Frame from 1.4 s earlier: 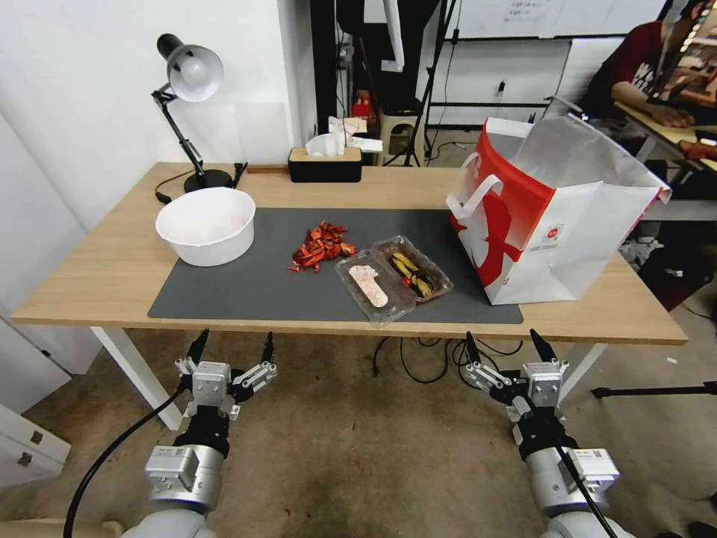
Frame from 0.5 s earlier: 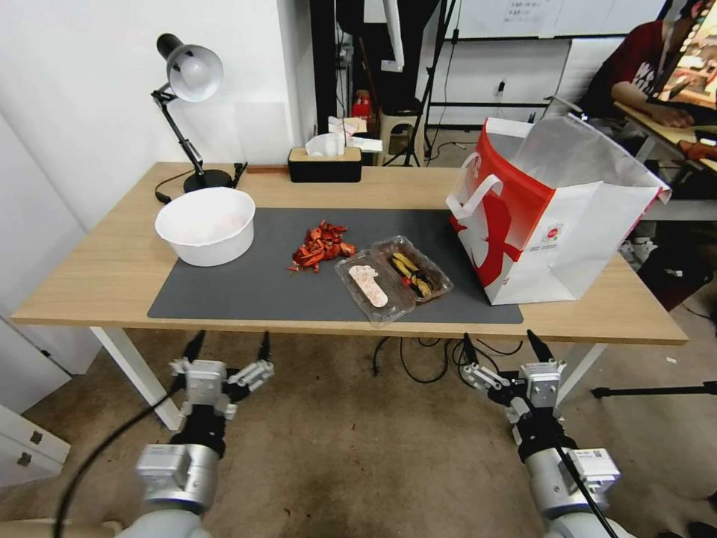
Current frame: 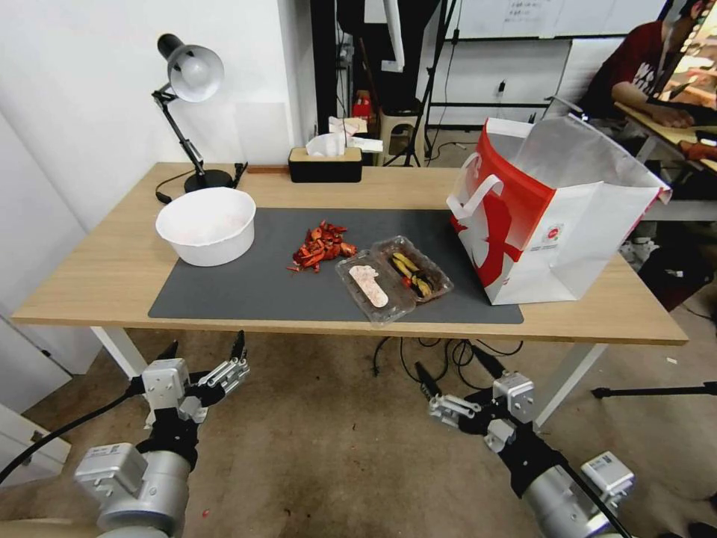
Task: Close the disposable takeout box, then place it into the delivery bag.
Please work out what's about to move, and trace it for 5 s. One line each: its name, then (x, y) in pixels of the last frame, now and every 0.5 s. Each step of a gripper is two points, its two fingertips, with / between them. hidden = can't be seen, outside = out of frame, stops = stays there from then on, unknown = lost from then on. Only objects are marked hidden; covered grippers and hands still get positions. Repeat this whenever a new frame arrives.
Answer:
robot's left gripper: (179, 341)/(241, 331) (182, 340)/(243, 331) (189, 342)/(247, 332) (190, 344)/(248, 333) (183, 350)/(240, 337) (179, 354)/(237, 341) (170, 355)/(229, 342) (168, 354)/(228, 340) (164, 352)/(225, 339) (161, 351)/(222, 337) (154, 351)/(215, 336)
robot's right gripper: (474, 345)/(420, 361) (464, 351)/(415, 372) (471, 337)/(423, 361) (457, 298)/(418, 340) (443, 270)/(417, 308) (419, 287)/(395, 320) (413, 288)/(389, 320) (416, 291)/(390, 323) (412, 292)/(387, 323) (405, 291)/(380, 321) (394, 291)/(367, 320)

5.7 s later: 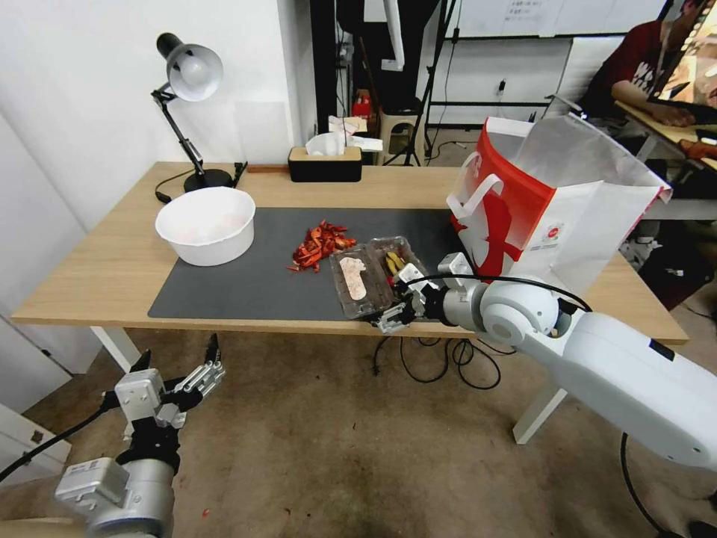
robot's left gripper: (152, 350)/(214, 334) (148, 349)/(211, 333) (148, 348)/(211, 333) (145, 348)/(209, 332) (144, 347)/(208, 331) (148, 343)/(211, 327) (168, 338)/(228, 324) (206, 326)/(262, 331) (188, 330)/(245, 337) (185, 336)/(243, 343) (195, 333)/(252, 338)
robot's right gripper: (393, 288)/(363, 317) (391, 291)/(360, 318) (382, 294)/(349, 320) (372, 295)/(339, 320) (374, 291)/(340, 317) (402, 250)/(365, 281) (489, 262)/(440, 282) (561, 310)/(506, 314) (538, 335)/(489, 335) (531, 344)/(482, 345) (526, 348)/(478, 349)

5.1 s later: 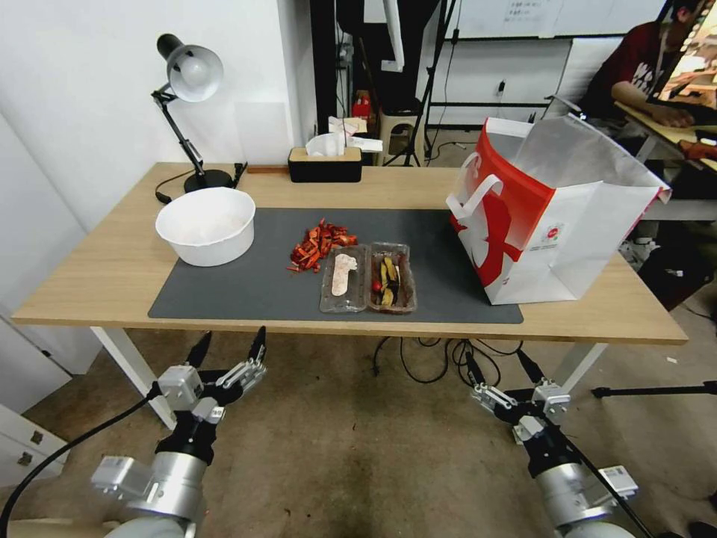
robot's left gripper: (209, 332)/(261, 329) (240, 328)/(271, 301) (302, 316)/(321, 282) (344, 326)/(371, 297) (351, 321)/(378, 290) (357, 315)/(384, 284) (354, 314)/(380, 283) (352, 307)/(376, 276) (350, 296)/(372, 264) (346, 277)/(366, 244) (350, 262)/(369, 227)
robot's right gripper: (520, 348)/(471, 351) (509, 348)/(460, 354) (507, 353)/(456, 360) (516, 357)/(464, 364) (517, 359)/(465, 364) (525, 362)/(472, 367) (523, 361)/(471, 365) (523, 364)/(471, 367) (519, 366)/(467, 370) stops

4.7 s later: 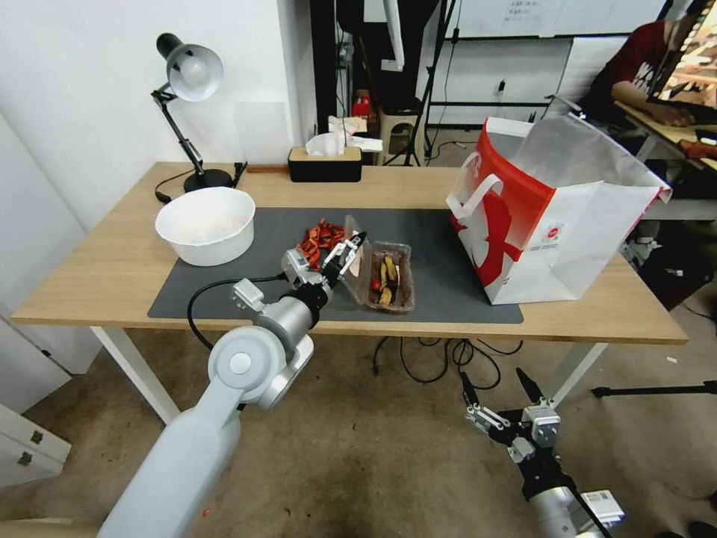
clear plastic takeout box: (376, 271) (383, 270) (390, 275) stops
robot's left gripper: (346, 268)/(365, 234) (354, 260)/(374, 226) (387, 262)/(414, 232) (398, 247)/(435, 228) (363, 224)/(385, 245) (380, 268)/(382, 273) (394, 281)/(394, 281) (389, 286)/(389, 286) (393, 292)/(393, 293) stops
robot's right gripper: (517, 367)/(465, 372) (518, 368)/(465, 372) (527, 369)/(473, 374) (538, 367)/(483, 370) (546, 320)/(492, 326) (535, 302)/(484, 309) (527, 301)/(480, 306) (500, 270)/(464, 271) (470, 257)/(440, 249) (444, 252)/(413, 241) (429, 273)/(396, 260)

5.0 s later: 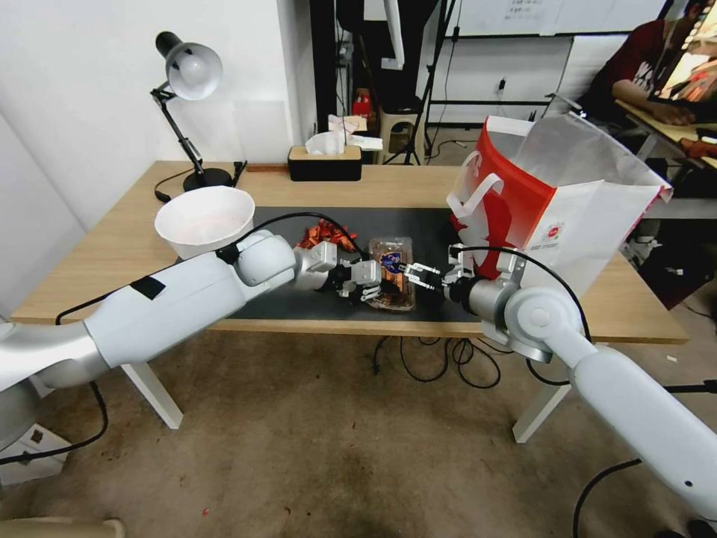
clear plastic takeout box: (390, 275) (392, 275) (391, 275) (391, 275) (391, 275) (396, 276) (398, 278) (396, 280) (392, 279) (384, 243) (431, 183)
robot's left gripper: (398, 294)/(398, 294) (403, 296)/(403, 297) (401, 295)/(401, 295) (403, 295)/(403, 295) (405, 294)/(405, 294) (405, 292)/(405, 293) (397, 283)/(397, 284) (351, 283)/(351, 283) (303, 303)/(312, 316) (259, 332)/(293, 362) (247, 341)/(288, 371)
robot's right gripper: (429, 273)/(396, 260) (423, 278)/(391, 265) (413, 280)/(381, 266) (407, 279)/(375, 264) (405, 282)/(383, 272) (405, 286)/(401, 284) (405, 286)/(405, 286) (405, 286)/(404, 286) (398, 281)/(398, 281) (395, 245)/(394, 245) (431, 121)/(431, 121)

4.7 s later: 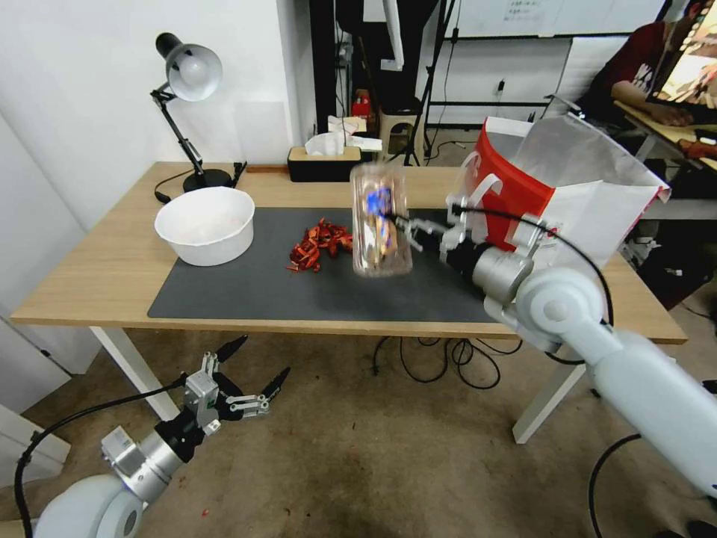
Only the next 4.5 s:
clear plastic takeout box: (381, 220) (464, 159) (547, 99) (550, 112) hidden hidden hidden hidden hidden hidden
robot's left gripper: (249, 336)/(289, 368) (250, 343)/(291, 372) (254, 341)/(294, 368) (260, 349)/(300, 377) (257, 350)/(297, 377) (253, 346)/(293, 374) (233, 337)/(276, 361) (202, 339)/(252, 354) (193, 347)/(244, 354) (195, 347)/(245, 355)
robot's right gripper: (390, 219)/(390, 219) (497, 67)/(497, 67) (557, 101)/(556, 101) (562, 116)/(555, 116) (567, 126)/(533, 122) (552, 107)/(502, 109) (557, 154)/(505, 175) (588, 286)/(530, 297) (574, 346)/(520, 346) (565, 350)/(513, 348)

